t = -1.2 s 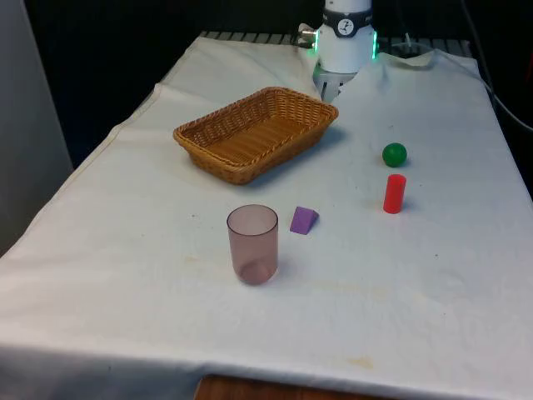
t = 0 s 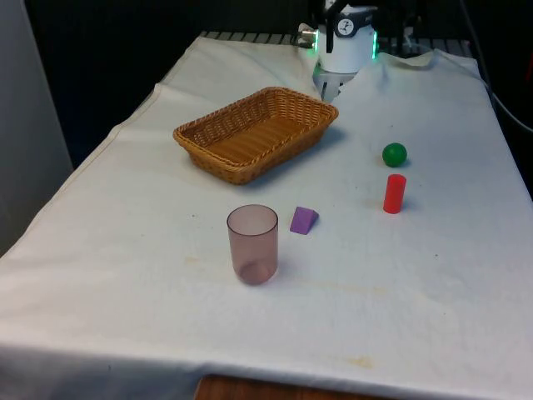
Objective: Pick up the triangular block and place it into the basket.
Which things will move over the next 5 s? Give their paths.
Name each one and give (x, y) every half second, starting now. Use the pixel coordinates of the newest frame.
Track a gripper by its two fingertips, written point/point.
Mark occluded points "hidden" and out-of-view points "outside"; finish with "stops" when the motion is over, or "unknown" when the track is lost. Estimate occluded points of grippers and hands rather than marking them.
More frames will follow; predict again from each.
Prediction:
purple triangular block: (304, 220) (304, 220) (304, 220) (304, 220) (304, 220) (304, 220) (304, 220) (303, 220) (304, 200) (299, 173) (295, 147)
black two-finger gripper: (329, 52)/(400, 53) (321, 82)/(388, 87) (303, 112)/(366, 120) (288, 142)/(349, 153) (277, 169)/(335, 182) (276, 189)/(331, 203) (282, 203)/(325, 214) (292, 215)/(314, 221) (293, 195)/(315, 201) (288, 169)/(310, 174) (284, 143)/(305, 148)

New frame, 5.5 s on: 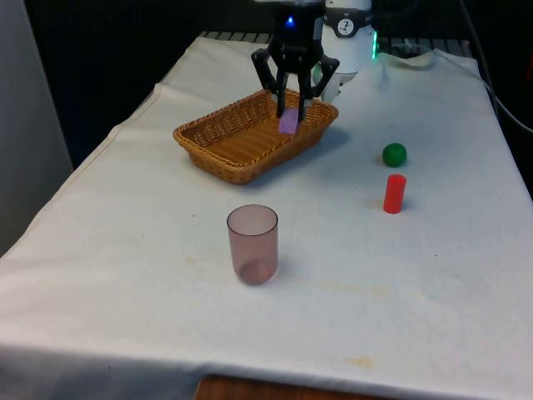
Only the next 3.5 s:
purple triangular block: (290, 120) (275, 110) (265, 104) (265, 106) (265, 117) (261, 136) stops
black two-finger gripper: (279, 117)/(301, 121) (265, 107)/(286, 111) (256, 102)/(275, 106) (256, 104)/(275, 108) (255, 108)/(278, 113) (245, 102)/(289, 108) (239, 103)/(287, 110) (237, 106)/(286, 115)

